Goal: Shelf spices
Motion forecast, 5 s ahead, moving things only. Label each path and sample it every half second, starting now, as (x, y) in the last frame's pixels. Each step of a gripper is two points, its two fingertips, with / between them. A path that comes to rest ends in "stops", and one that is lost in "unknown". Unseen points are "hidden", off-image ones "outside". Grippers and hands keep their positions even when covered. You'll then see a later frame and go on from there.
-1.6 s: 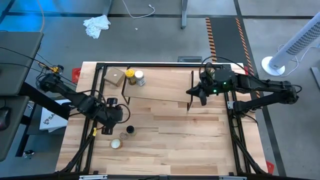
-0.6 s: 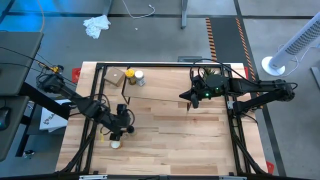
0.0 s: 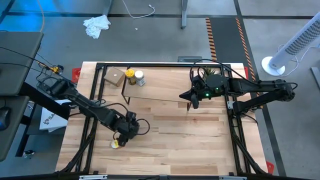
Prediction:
black-lidded spice jar: hidden hidden (158, 95) hidden hidden (154, 83) (154, 83) (154, 83) (154, 83) (153, 81) (150, 78)
robot's left gripper: (135, 126)/(131, 137) (135, 126)/(132, 132) (158, 91)/(157, 98) (151, 73)/(151, 80) (153, 76)/(153, 85) (150, 73)/(151, 82) (168, 66)/(169, 75) (178, 90)/(178, 91) (166, 89)/(166, 89) (158, 82)/(158, 82) (156, 93)/(156, 93)
robot's right gripper: (180, 96)/(180, 96) (180, 96)/(180, 96) (193, 91)/(193, 91) (204, 86)/(204, 86) (200, 82)/(200, 82) stops

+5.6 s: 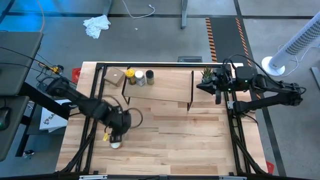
small clear spice jar: (123, 136) hidden hidden hidden hidden hidden hidden hidden hidden hidden (162, 87)
robot's left gripper: (123, 124)/(123, 132) (120, 135)/(119, 146) (122, 131)/(121, 142) (125, 133)/(124, 143) (126, 132)/(125, 143) (141, 120)/(140, 127) (161, 81)/(161, 87) (162, 84)/(161, 91) (168, 78)/(168, 88) (140, 49)/(143, 54) (133, 53)/(133, 53)
robot's right gripper: (197, 86)/(197, 86) (187, 92)/(187, 92) (187, 90)/(187, 90) (187, 91)/(187, 91) (187, 91)/(187, 91) (190, 91)/(190, 91) (197, 85)/(197, 85) (197, 84)/(197, 84) (197, 84)/(197, 84) (197, 80)/(197, 80) (196, 77)/(196, 77)

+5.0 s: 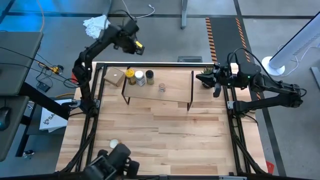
black-lidded spice jar: (150, 78) (150, 78) (148, 82) stops
yellow-lidded spice jar: (130, 77) (130, 78) (129, 84) stops
white spice bottle: (140, 78) (140, 78) (139, 84) stops
robot's left gripper: (133, 53)/(133, 53) (133, 67)/(133, 67) (135, 75)/(135, 75) (140, 58)/(140, 58) (132, 76)/(132, 76) (122, 94)/(122, 94) (127, 103)/(127, 103) (126, 105)/(126, 105) stops
robot's right gripper: (196, 77)/(196, 77) (195, 77)/(195, 77) (195, 78)/(195, 78) (195, 78)/(195, 78) (195, 77)/(195, 77) (200, 70)/(200, 70) (202, 69)/(202, 69) (194, 88)/(194, 88) (197, 93)/(197, 93) (198, 99)/(198, 99) (195, 104)/(195, 104)

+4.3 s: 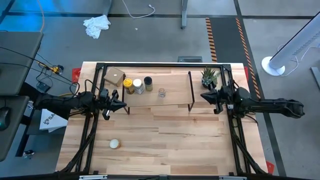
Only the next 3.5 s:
robot's right gripper: (201, 94)/(201, 94) (195, 104)/(195, 104) (195, 108)/(195, 108) (195, 104)/(195, 104) stops

